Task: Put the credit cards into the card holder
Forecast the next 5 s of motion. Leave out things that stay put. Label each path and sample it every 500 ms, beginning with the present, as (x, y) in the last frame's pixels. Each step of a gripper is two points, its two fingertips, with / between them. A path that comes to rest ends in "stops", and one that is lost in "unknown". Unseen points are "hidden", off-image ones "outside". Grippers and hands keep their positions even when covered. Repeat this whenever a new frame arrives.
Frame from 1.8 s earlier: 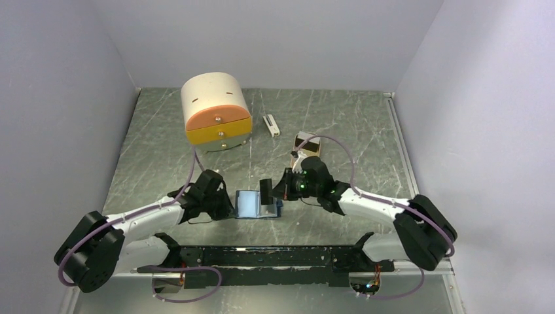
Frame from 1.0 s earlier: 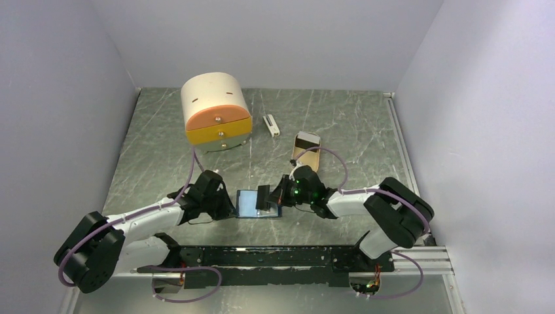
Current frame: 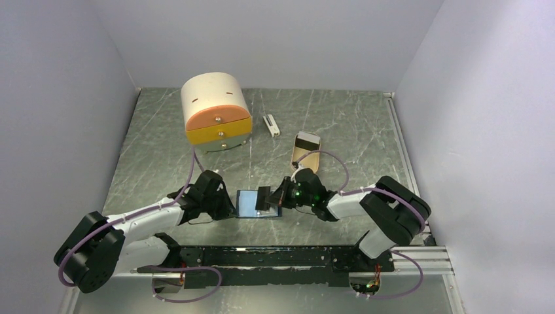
black credit card: (263, 199) (262, 203) (256, 203) (256, 203) (254, 203) (248, 203) (248, 203) (247, 202) (247, 201) hidden hidden
robot's left gripper: (238, 214)/(238, 214) (238, 214)/(238, 214) (238, 214)/(238, 214) (238, 214)/(238, 214) (238, 214)/(238, 214) (238, 214)/(239, 214) (233, 210)/(243, 205) (235, 209)/(247, 204) (235, 204)/(244, 199) (250, 201)/(255, 197) (252, 205)/(255, 202)
robot's right gripper: (266, 200)/(266, 200) (265, 205)/(265, 205) (259, 204)/(259, 204) (261, 203)/(265, 204) (257, 201)/(262, 202) (255, 203)/(259, 204) (273, 193)/(282, 191) (275, 201)/(282, 197) (274, 210)/(277, 207) (266, 210)/(266, 210) (264, 217)/(266, 214)

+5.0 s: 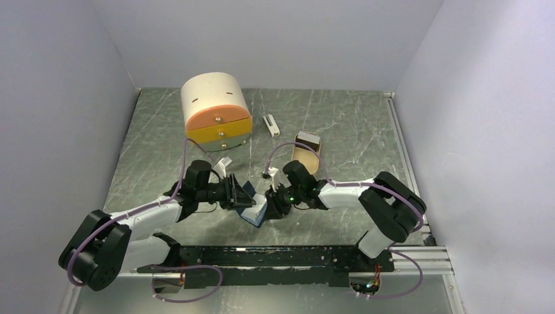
robot's left gripper: (252, 205)/(255, 203) (236, 187)/(241, 184) (237, 197)/(239, 195) (250, 204)/(252, 203) (251, 211)/(254, 210) (253, 215)/(255, 214) (250, 212)/(253, 211) stops
robot's right gripper: (263, 218)/(266, 214) (263, 219)/(264, 218) (262, 217)/(262, 217) (259, 217)/(259, 217) (262, 220)/(261, 219) (261, 222)/(262, 212) (260, 231)/(262, 221) (262, 220)/(262, 220) (263, 226)/(266, 219) (259, 218)/(260, 218) (267, 215)/(267, 214)

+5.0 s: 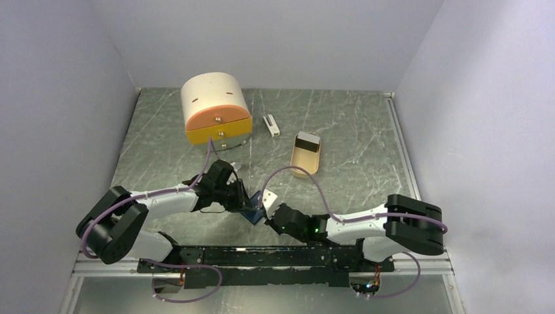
robot's right gripper: (267, 215)/(267, 214) (258, 207)/(267, 200) (255, 214)/(259, 207) (257, 212)/(258, 211) (258, 209)/(258, 208) (259, 204)/(260, 203) (260, 209)/(261, 207) (258, 211)/(261, 208) (258, 208)/(261, 205) stops

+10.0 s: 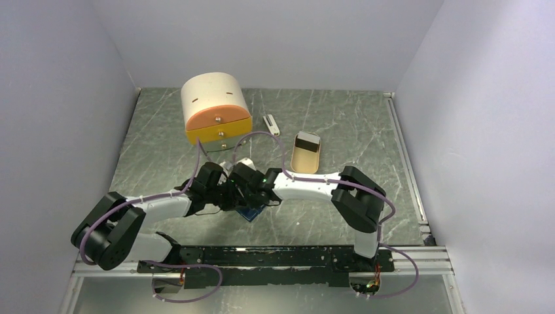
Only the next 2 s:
robot's left gripper: (248, 206)/(249, 205) (245, 207)/(246, 206) (237, 191)/(240, 189) (208, 154)/(228, 151) (201, 169)/(221, 167)
robot's right gripper: (254, 204)/(255, 203) (254, 205)/(255, 205) (251, 199)/(257, 196) (269, 176)/(294, 169) (289, 170)/(315, 168)

